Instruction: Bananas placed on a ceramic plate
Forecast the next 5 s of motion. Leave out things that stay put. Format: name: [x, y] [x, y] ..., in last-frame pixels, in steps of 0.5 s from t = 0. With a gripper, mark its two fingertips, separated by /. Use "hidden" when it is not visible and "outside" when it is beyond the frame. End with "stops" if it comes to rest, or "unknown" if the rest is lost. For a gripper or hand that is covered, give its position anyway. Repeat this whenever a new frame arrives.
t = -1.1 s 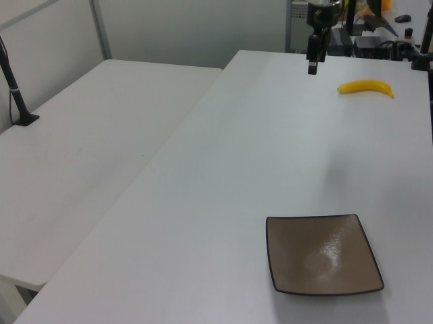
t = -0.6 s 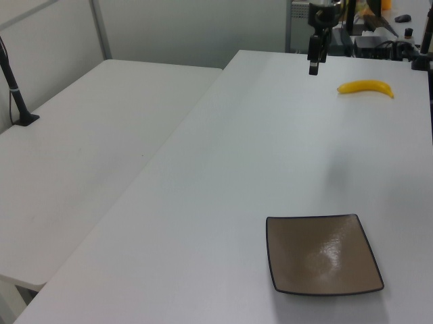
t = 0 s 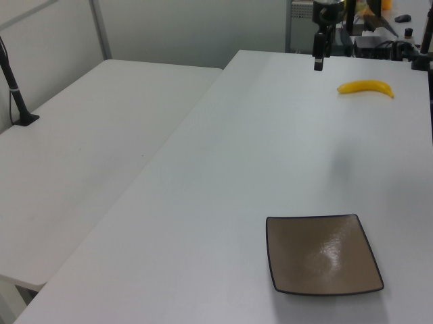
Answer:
yellow banana: [366, 86] [366, 86] [366, 86] [366, 86] [366, 86] [366, 86] [364, 88] [345, 91] [319, 101] [290, 131] [290, 164]
gripper: [326, 58]/[319, 70] [339, 57]/[334, 72] [360, 50]/[360, 65] [370, 59]/[370, 74] [374, 69]/[376, 85] [374, 80]/[376, 93] [371, 85]/[371, 90] [352, 93]/[351, 97] [331, 104]/[328, 107] [302, 134]/[299, 138] [301, 166]/[299, 171]

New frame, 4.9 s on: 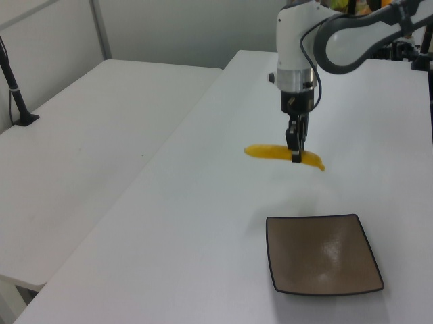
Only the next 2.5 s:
yellow banana: [286, 154] [301, 191] [310, 244] [312, 250] stops
gripper: [299, 158]/[297, 163] [313, 192]/[311, 198] [319, 194]/[317, 211] [313, 171]/[312, 194] [320, 109]/[318, 130] [321, 81]/[312, 98]

